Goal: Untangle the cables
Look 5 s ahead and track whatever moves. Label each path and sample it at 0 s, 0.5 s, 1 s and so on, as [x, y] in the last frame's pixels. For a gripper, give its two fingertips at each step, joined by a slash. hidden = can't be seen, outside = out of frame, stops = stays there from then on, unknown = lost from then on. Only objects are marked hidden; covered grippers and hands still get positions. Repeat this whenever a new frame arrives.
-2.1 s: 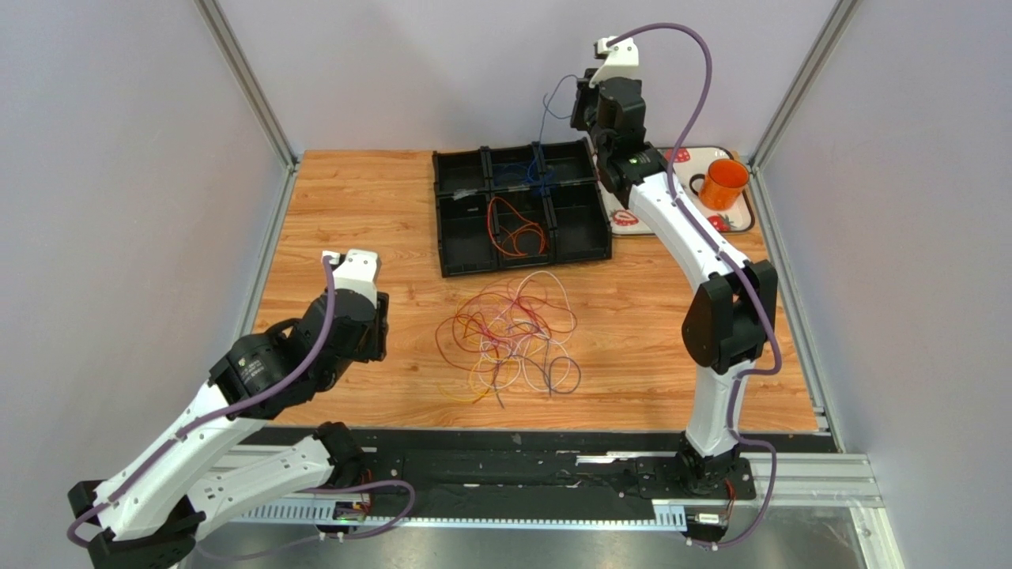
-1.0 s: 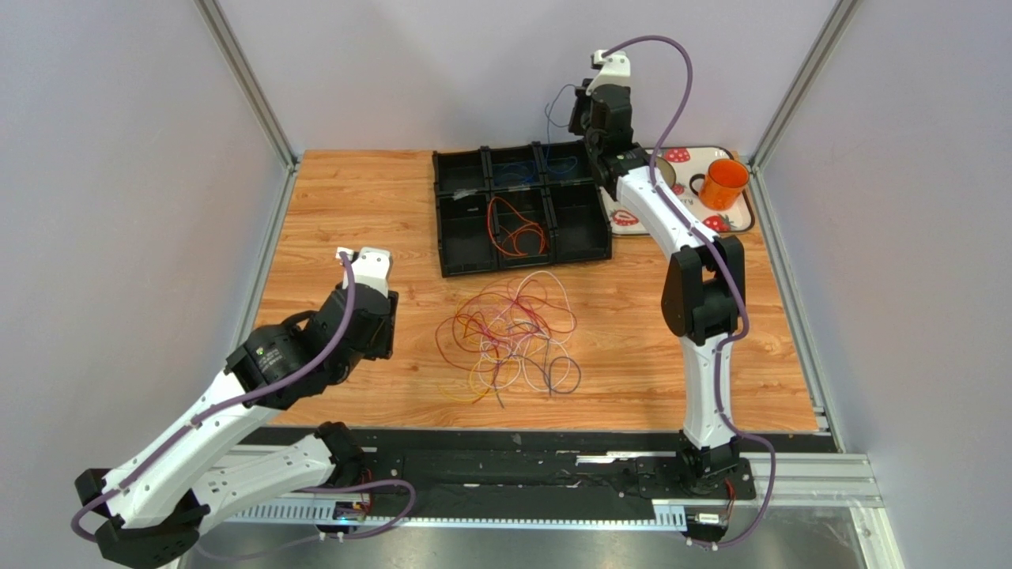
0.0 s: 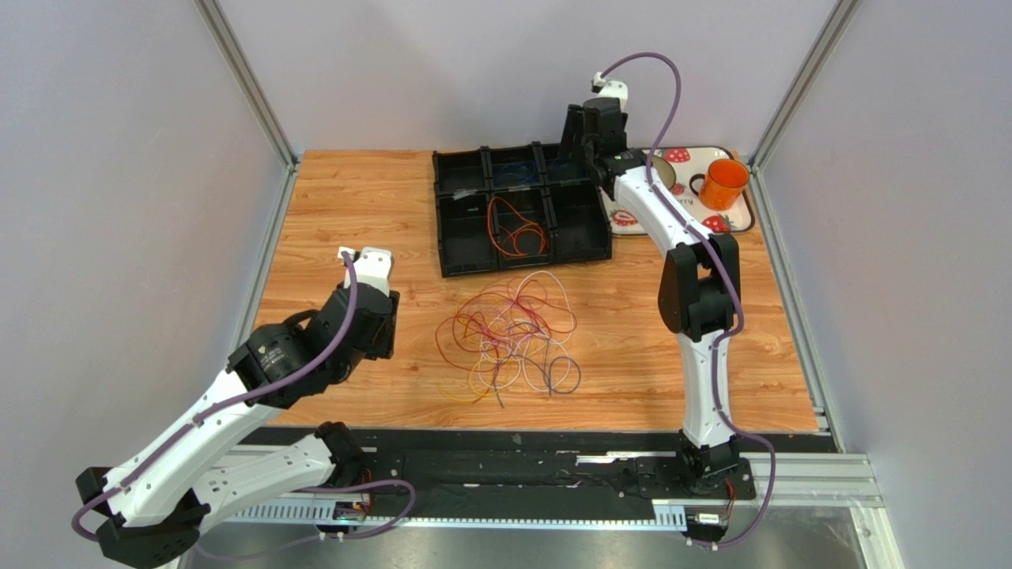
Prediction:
blue cable: [534, 359] [534, 359] [534, 359] [534, 359] [534, 359] [534, 359] [534, 359] [534, 359] [535, 359] [536, 352] [524, 307]
left gripper: [391, 352]/[394, 300] [387, 353]/[390, 301] [383, 354]/[385, 302] [383, 354]/[384, 302] [390, 354]/[393, 302] [467, 346]/[478, 298] [544, 375]/[570, 330] [557, 383]/[587, 342] [559, 392]/[587, 359] [561, 360]/[569, 354] [522, 282]/[527, 277]
right gripper: [560, 155]/[571, 114] [565, 203]/[577, 165] [558, 231]/[565, 198] [549, 243]/[555, 213] [570, 249]/[573, 201] [596, 317]/[602, 268] [611, 317]/[625, 265] [612, 323]/[626, 272] [611, 326]/[625, 273] [609, 325]/[623, 274] [582, 321]/[606, 278]

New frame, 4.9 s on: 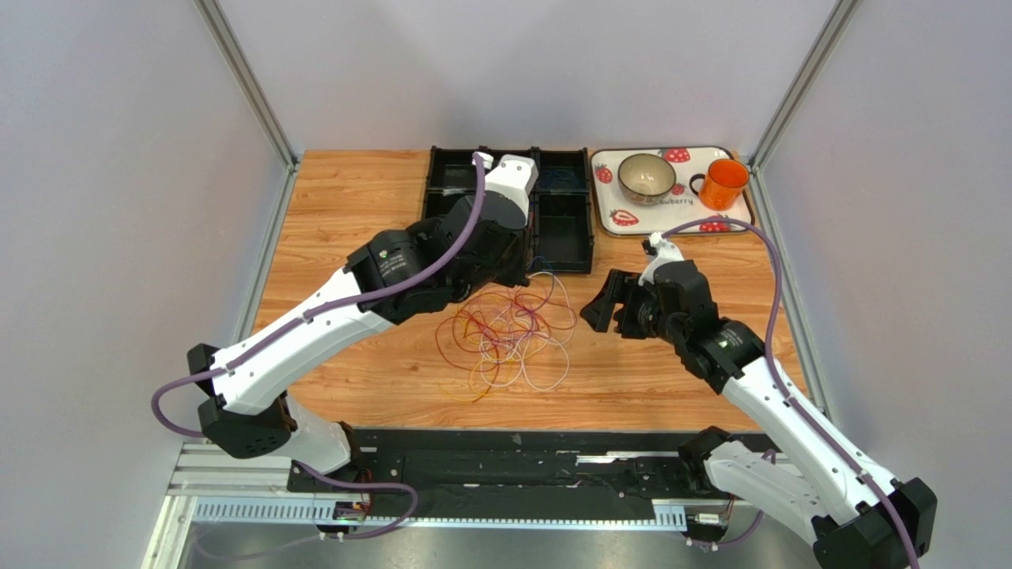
blue cable: [523, 308] [527, 300] [527, 300] [527, 299] [529, 261] [533, 185] [544, 155] [556, 139] [557, 147] [557, 166] [555, 175]
left gripper: [522, 281]/[527, 277] [523, 288]/[530, 283] [523, 289]/[530, 284] [516, 294]/[525, 280] [489, 322]/[503, 289] [443, 372]/[461, 317] [420, 382]/[434, 319] stops
right gripper: [585, 322]/[607, 278] [560, 311]/[592, 280] [546, 305]/[576, 277] [542, 301]/[557, 287] [547, 255]/[551, 250] [558, 170]/[560, 164] [561, 134]/[564, 128] [566, 113]/[569, 106] [567, 118]/[570, 111] [567, 137]/[572, 121] [559, 150]/[572, 109]

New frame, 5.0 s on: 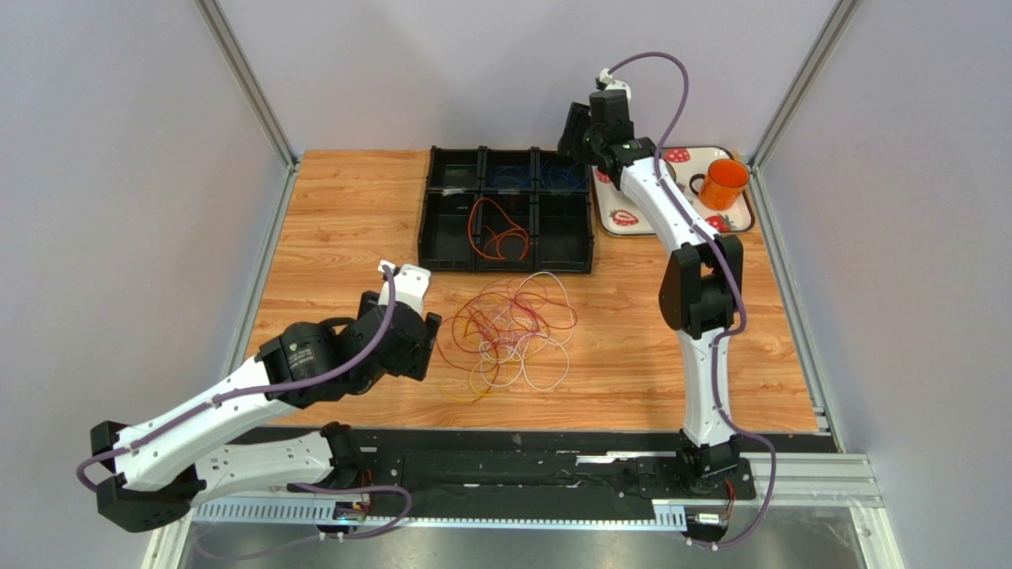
yellow cable: [489, 352] [489, 352] [489, 352] [489, 352] [489, 352] [489, 352] [484, 317] [467, 265] [460, 220] [470, 189] [481, 196]
white cable: [522, 345] [522, 345] [522, 345] [522, 345] [522, 345] [522, 345] [516, 336] [492, 350] [486, 372] stops
left gripper: [424, 378]/[440, 316] [424, 378]/[440, 316] [435, 378]/[453, 322] [466, 381]/[489, 337] [489, 383]/[513, 355] [489, 381]/[500, 372] [474, 323]/[480, 316] [425, 217]/[430, 211] [404, 150]/[407, 143] [413, 107]/[417, 98] [431, 112]/[436, 102]
right gripper: [558, 152]/[572, 107] [568, 168]/[583, 122] [567, 232]/[582, 185] [560, 306]/[576, 260] [574, 320]/[589, 272] [572, 322]/[587, 273] [569, 324]/[584, 275] [566, 324]/[580, 275] [550, 326]/[569, 279] [528, 334]/[554, 287] [525, 335]/[553, 288]

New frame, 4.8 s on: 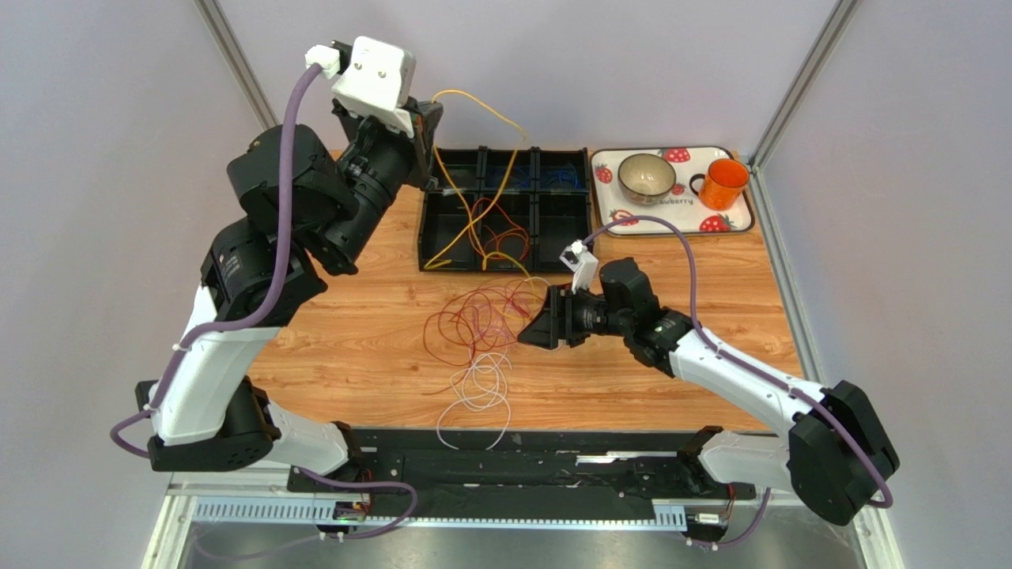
yellow cable: [481, 199] [483, 192] [493, 180] [496, 159] [496, 167] [497, 185] [499, 201] [501, 209] [500, 217] [501, 225] [501, 231]
left gripper: [433, 115]/[438, 106] [429, 107]/[434, 96] [441, 72]/[446, 62] [453, 33]/[457, 25] [458, 35]/[462, 29] [463, 79]/[468, 75] [468, 118]/[474, 115] [470, 139]/[477, 136] [467, 183]/[476, 182] [462, 228]/[473, 226] [464, 249]/[477, 244]
right gripper: [520, 340]/[549, 291] [533, 329]/[560, 285] [558, 336]/[582, 294] [565, 345]/[586, 302] [566, 351]/[585, 309] stops

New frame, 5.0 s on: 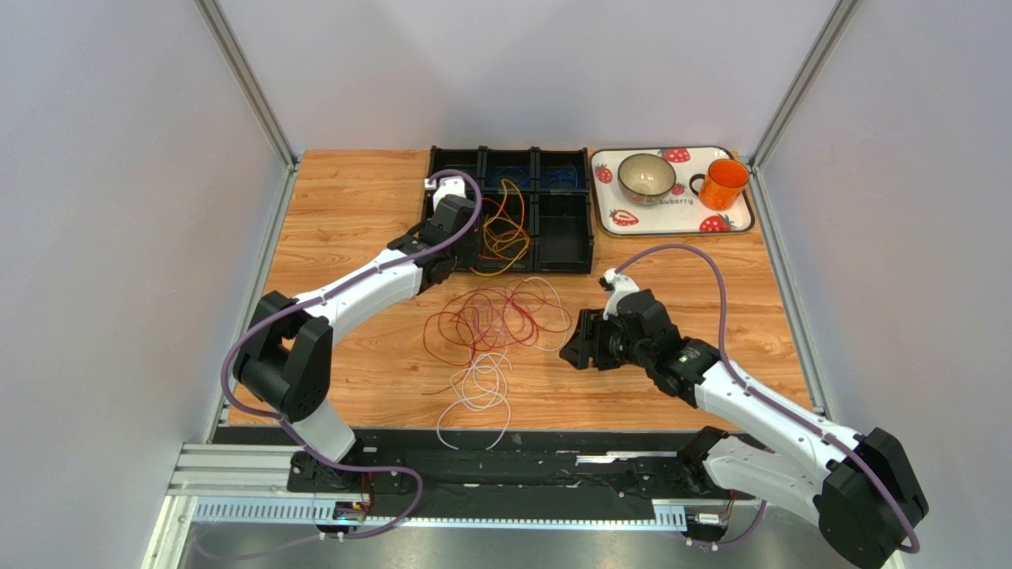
red cable: [498, 319] [498, 319] [498, 319] [498, 319] [498, 319] [498, 319] [498, 319] [498, 319] [498, 319] [506, 283] [516, 300]
left gripper: [463, 250]/[476, 245] [476, 236]/[492, 231] [485, 226]/[501, 223] [487, 231]/[507, 226] [472, 221]/[497, 213] [441, 279]/[464, 268] [426, 329]/[432, 289] [409, 344]/[406, 291] [406, 346]/[403, 292] [428, 333]/[431, 304] [455, 329]/[461, 314]
right gripper: [561, 357]/[582, 313] [563, 359]/[583, 315] [564, 357]/[587, 313] [563, 360]/[582, 316] [559, 334]/[579, 291] [546, 324]/[561, 279] [513, 320]/[522, 273] [484, 305]/[491, 260] [490, 307]/[495, 297] [532, 244]/[534, 238] [550, 235]/[552, 228]

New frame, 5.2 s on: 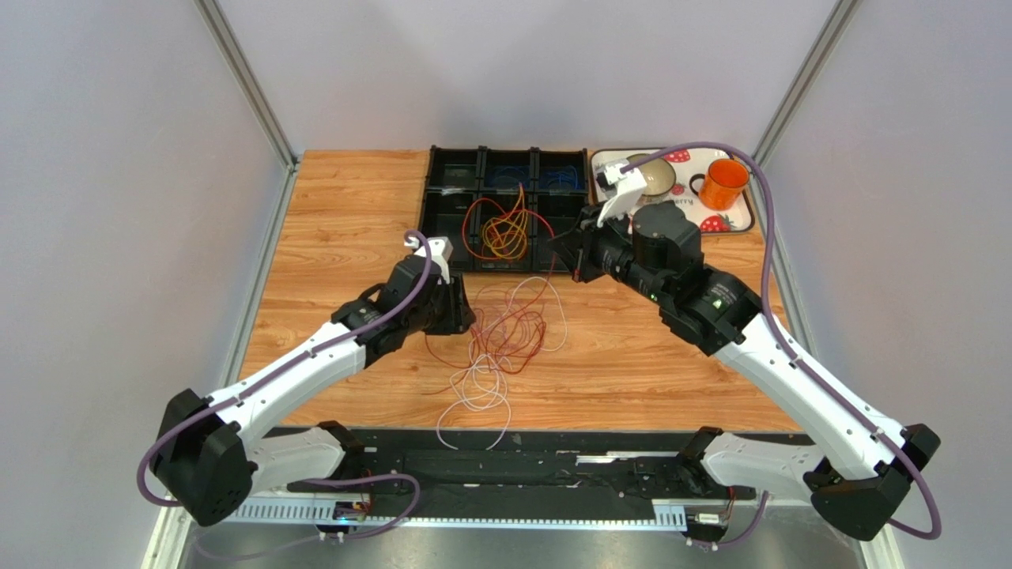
red cable: [520, 319] [545, 344] [563, 351] [566, 351] [566, 351] [567, 350] [569, 340] [570, 302] [588, 271] [583, 184] [563, 126]
left gripper: [465, 330]/[471, 318] [453, 328]/[462, 311] [442, 330]/[449, 297] [418, 337]/[422, 288] [403, 348]/[408, 294] [401, 348]/[406, 294] [400, 349]/[405, 294] stops
right gripper: [550, 245]/[553, 239] [639, 293]/[643, 286] [613, 311]/[629, 268] [575, 325]/[584, 275] [560, 336]/[559, 295] [566, 340]/[569, 333] [569, 315]/[573, 309] [600, 245]/[604, 239] [638, 193]/[641, 187] [628, 72]/[633, 64] [631, 25]/[634, 16]

